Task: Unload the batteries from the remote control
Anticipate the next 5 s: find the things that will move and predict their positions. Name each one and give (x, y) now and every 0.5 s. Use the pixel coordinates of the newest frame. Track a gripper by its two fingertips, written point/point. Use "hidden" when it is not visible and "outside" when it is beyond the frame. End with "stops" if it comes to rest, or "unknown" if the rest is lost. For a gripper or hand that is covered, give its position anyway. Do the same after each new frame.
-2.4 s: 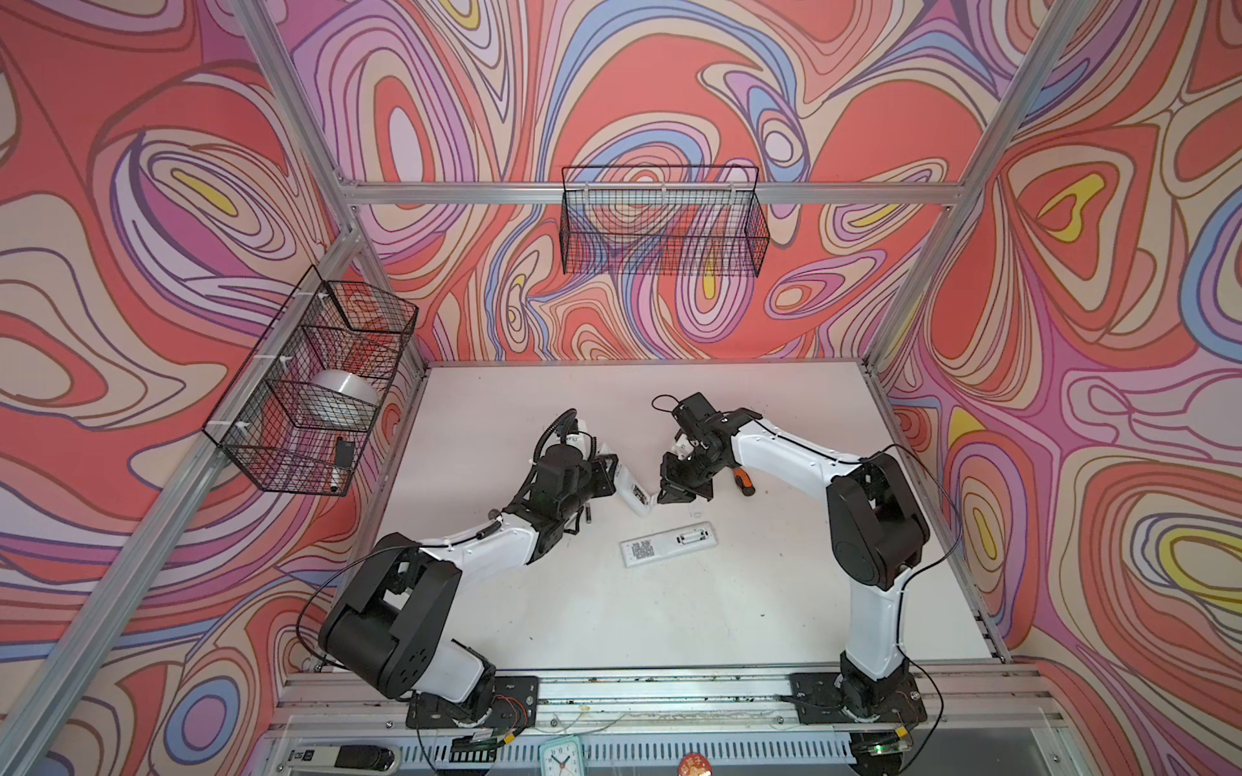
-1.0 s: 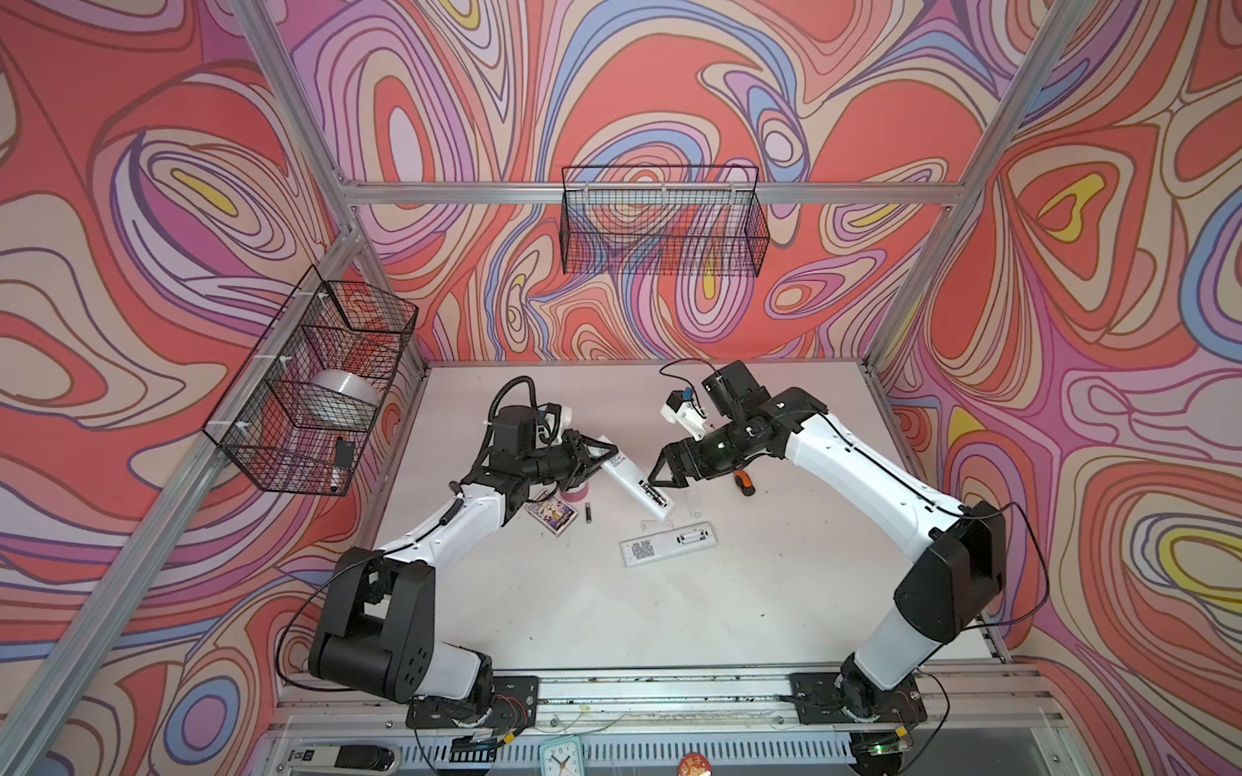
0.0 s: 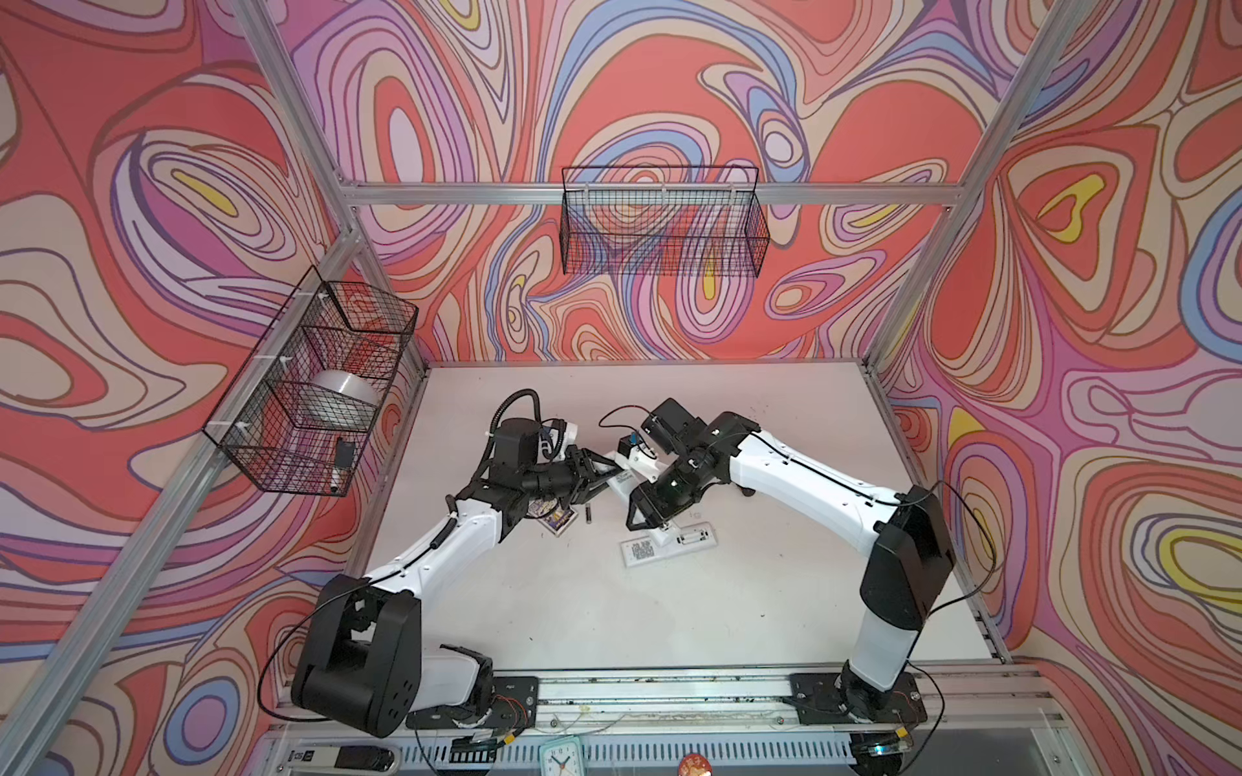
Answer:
white remote control: (639, 495) (652, 544) (648, 578) stops
orange-handled screwdriver: (734, 464) (734, 464) (734, 464) (734, 464) (734, 464) (734, 464) (734, 464) (734, 464) (735, 451) (664, 454) (643, 459)
robot's left gripper: (616, 477)/(622, 467) (568, 496)/(586, 477) (546, 511)/(570, 493) (542, 517)/(568, 497) (542, 517)/(568, 496) (548, 509)/(572, 487) (561, 499)/(581, 476) (569, 500)/(587, 478) (572, 494)/(588, 472) (590, 454)/(597, 431) (603, 430)/(602, 405)
robot's right gripper: (631, 526)/(649, 515) (663, 564)/(679, 546) (659, 603)/(669, 580) (659, 607)/(667, 583) (663, 607)/(674, 575) (704, 487)/(748, 476) (720, 471)/(758, 469) (728, 484)/(749, 483) (735, 481)/(749, 481) (666, 477)/(674, 478) (640, 483)/(645, 486)

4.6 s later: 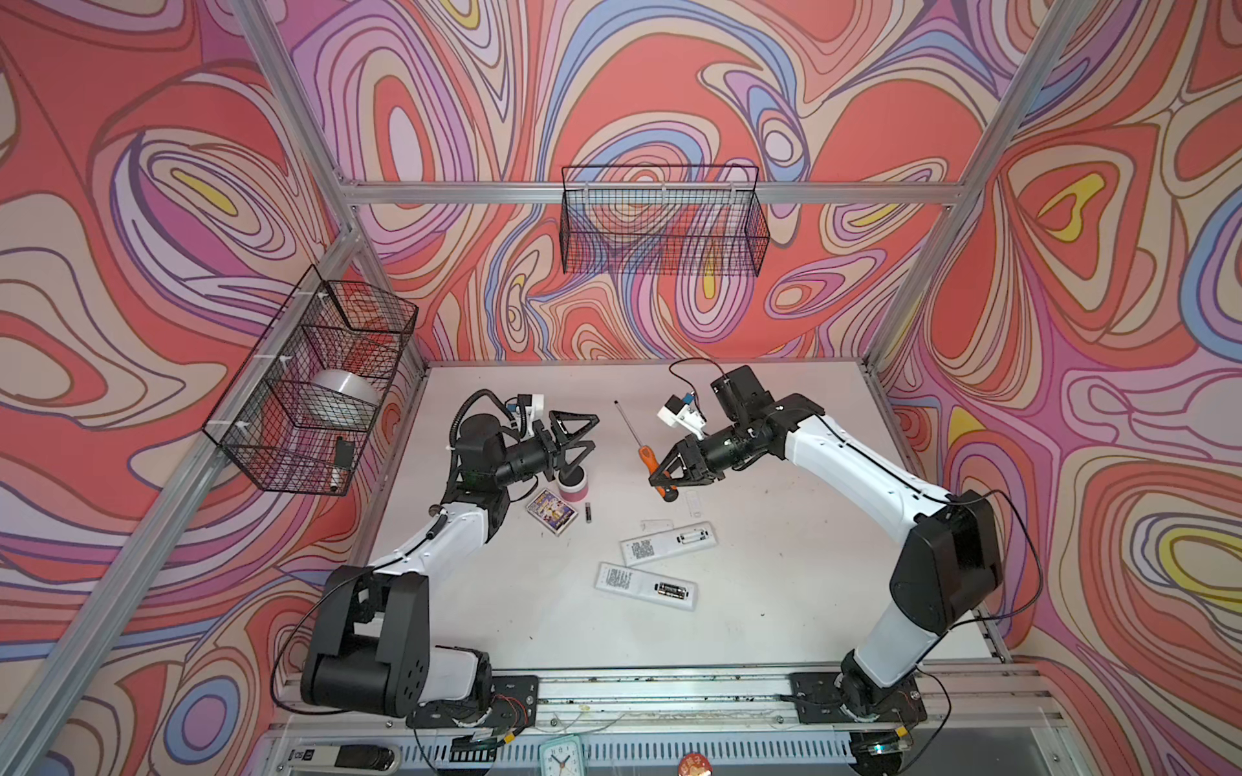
orange-handled screwdriver: (646, 456) (642, 460) (638, 464) (633, 464) (624, 445) (615, 427) (614, 425) (685, 422) (725, 449) stops
robot's left gripper: (594, 444)/(597, 420) (606, 427)/(605, 405) (619, 420)/(619, 415) (614, 412)/(614, 411) (580, 394)/(580, 393) (572, 394)/(572, 392) (572, 392)/(572, 390) (563, 427)/(596, 406) (620, 536)/(637, 574) (642, 574)/(641, 615) (648, 564)/(647, 602)
robot's right gripper: (652, 482)/(659, 483) (638, 485)/(643, 489) (635, 489)/(640, 492) (638, 480)/(652, 485) (624, 416)/(637, 430) (606, 415)/(616, 428) (609, 418)/(614, 426) (687, 417)/(697, 423) (732, 444)/(744, 450) (730, 455)/(741, 461) (749, 451)/(761, 459)

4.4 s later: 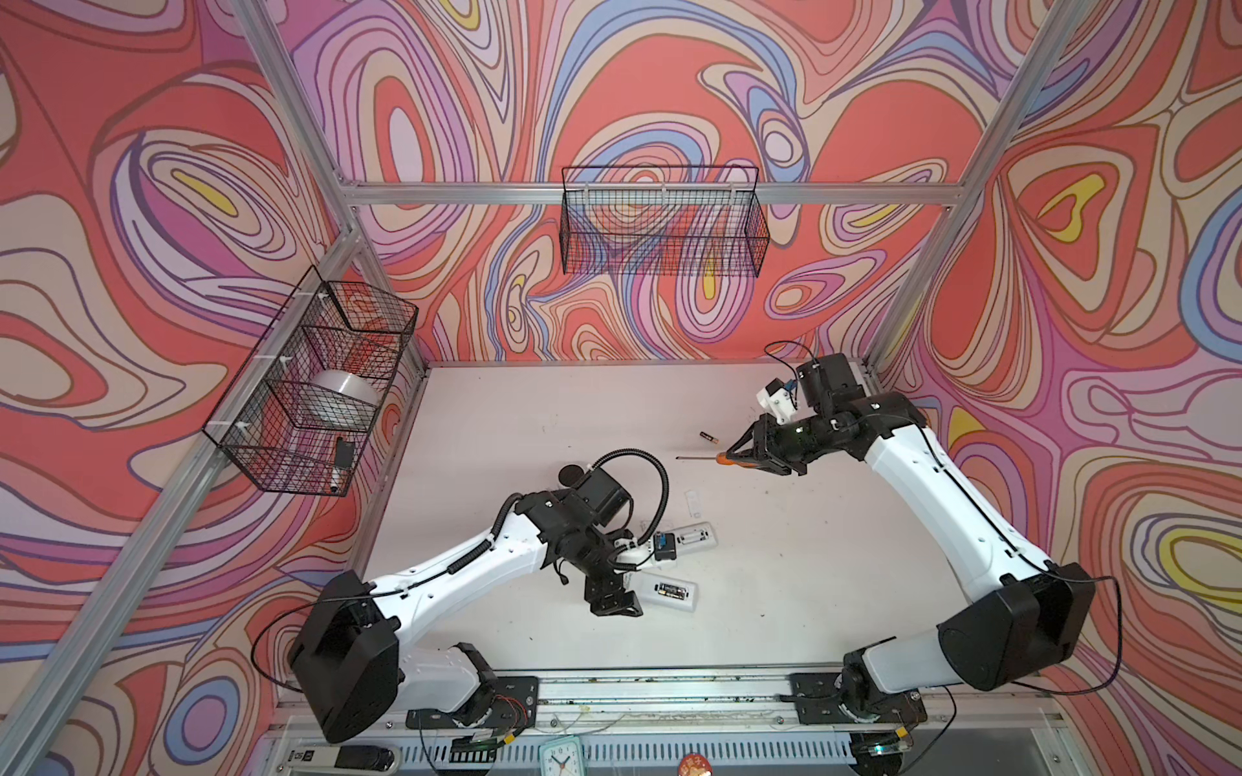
white remote control: (646, 586) (646, 586) (646, 586) (653, 582) (668, 572) (682, 565) (684, 570) stops
orange-handled screwdriver: (724, 458) (731, 456) (737, 453) (743, 446) (749, 432) (753, 422) (755, 430) (761, 458) (761, 488) (756, 509) (751, 530)
robot's left gripper: (639, 572)/(639, 614) (647, 567)/(645, 605) (653, 568)/(651, 604) (658, 575)/(654, 605) (662, 576)/(661, 596) (695, 550)/(700, 571) (681, 555)/(689, 584) (659, 570)/(669, 604) (653, 572)/(664, 602) (648, 580)/(654, 598) (647, 577)/(653, 598)
robot's right gripper: (729, 455)/(740, 461) (749, 451)/(760, 459) (742, 448)/(754, 456) (746, 444)/(758, 452) (750, 428)/(761, 436) (759, 419)/(770, 428) (763, 420)/(774, 428) (768, 455)/(780, 463) (754, 493)/(768, 497) (750, 509)/(765, 510) (753, 525)/(767, 526)

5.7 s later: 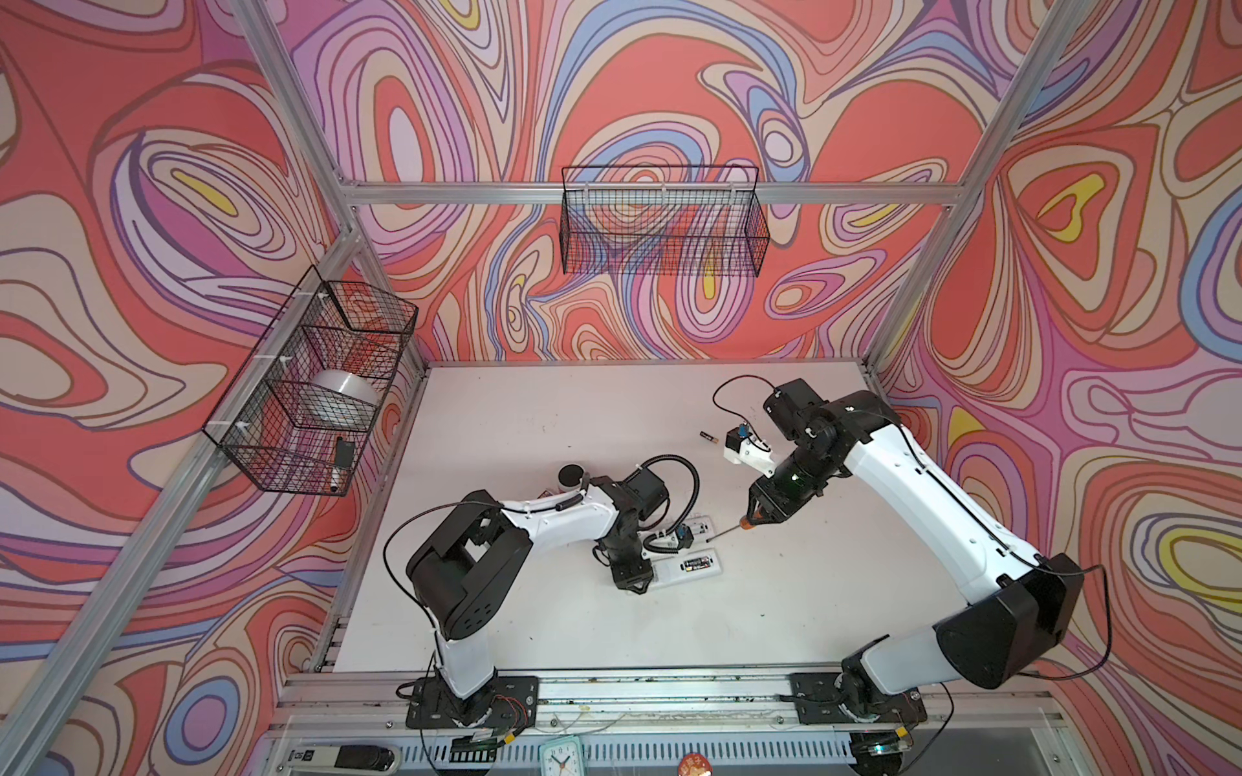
robot's right gripper: (751, 522)/(762, 513) (752, 537)/(760, 528) (751, 540)/(761, 531) (749, 540)/(759, 532) (742, 542)/(751, 535) (745, 531)/(755, 523) (748, 534)/(758, 526) (749, 538)/(759, 531) (755, 549)/(765, 541) (738, 545)/(747, 539) (737, 503)/(750, 500)

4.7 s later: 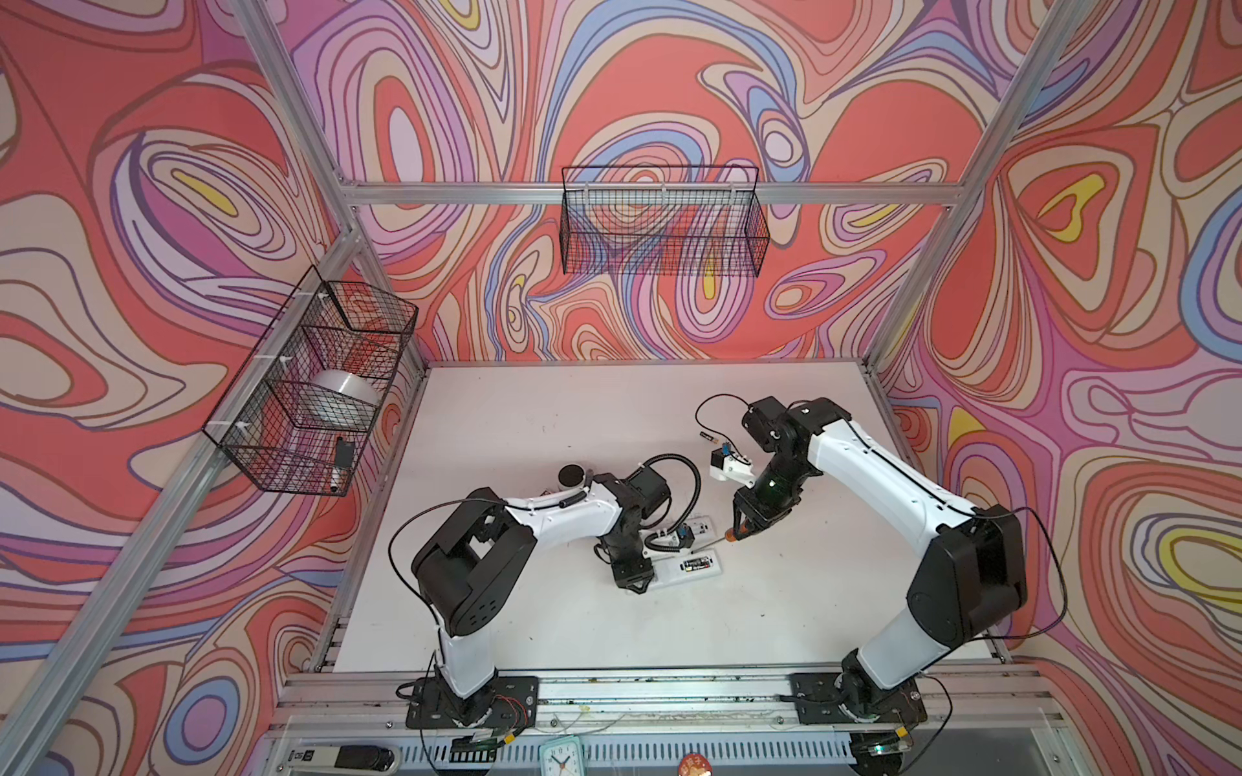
robot's right gripper: (738, 536)/(748, 530) (746, 515)/(761, 514) (740, 543)/(756, 542) (736, 550)/(751, 549) (735, 550)/(749, 549) (731, 561)/(745, 559) (723, 552)/(737, 551) (707, 535)/(720, 534) (716, 542)/(730, 540) (725, 548)/(739, 545) (728, 550)/(742, 547)

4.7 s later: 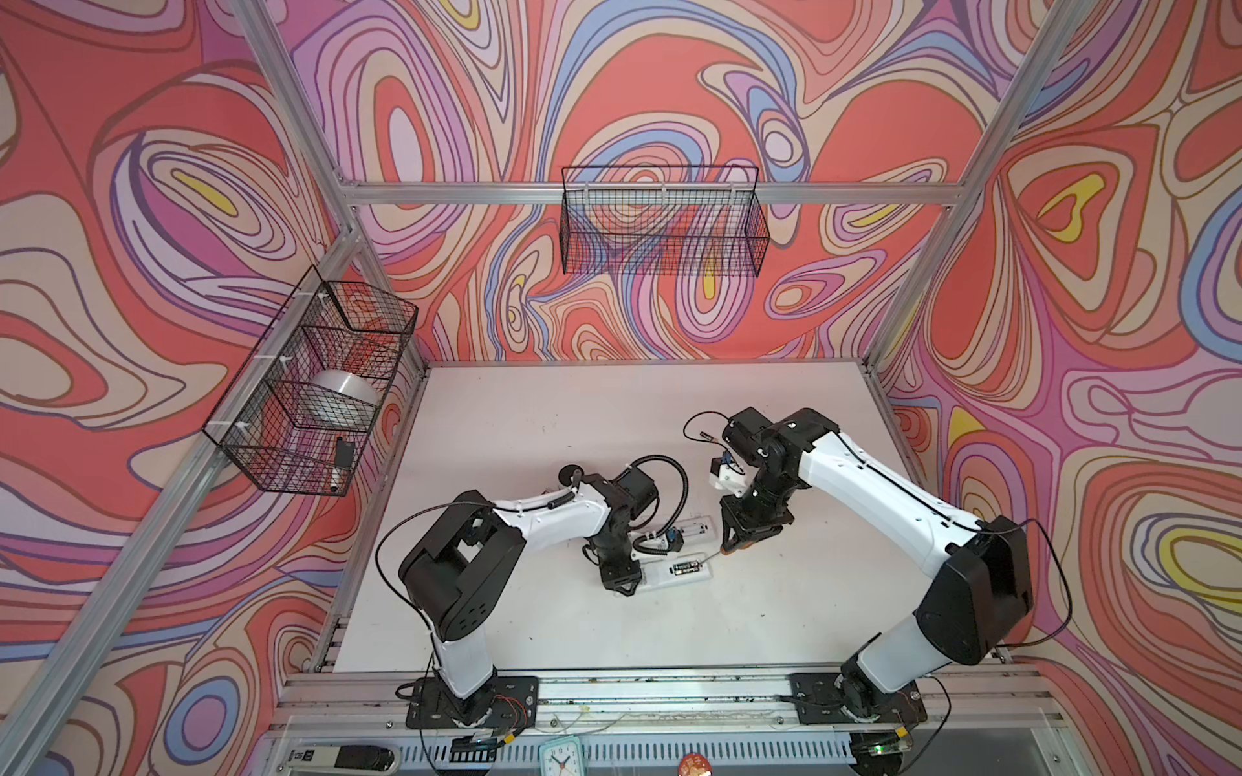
white remote control: (664, 574) (664, 574) (664, 574) (664, 574) (664, 574) (664, 569) (663, 563) (661, 563) (664, 574) (671, 589) (675, 596)
orange-handled screwdriver: (730, 547) (720, 545) (710, 543) (716, 551) (714, 555) (717, 547) hidden (730, 541) (725, 544) (718, 550) (714, 573)
robot's left gripper: (624, 572)/(628, 592) (624, 572)/(628, 592) (624, 571)/(628, 592) (624, 571)/(629, 591) (624, 571)/(629, 591) (624, 570)/(630, 590) (620, 565)/(629, 584) (614, 569)/(630, 593) (631, 609)/(651, 633) (677, 623)/(701, 639) (634, 549)/(664, 568)
robot's right gripper: (728, 549)/(742, 546) (730, 555)/(743, 552) (705, 547)/(717, 545) (716, 552)/(729, 550) (710, 556)/(723, 554) (709, 558)/(722, 552) (717, 534)/(733, 527) (721, 540)/(737, 538) (729, 562)/(745, 563) (717, 568)/(731, 570) (704, 550)/(717, 551)

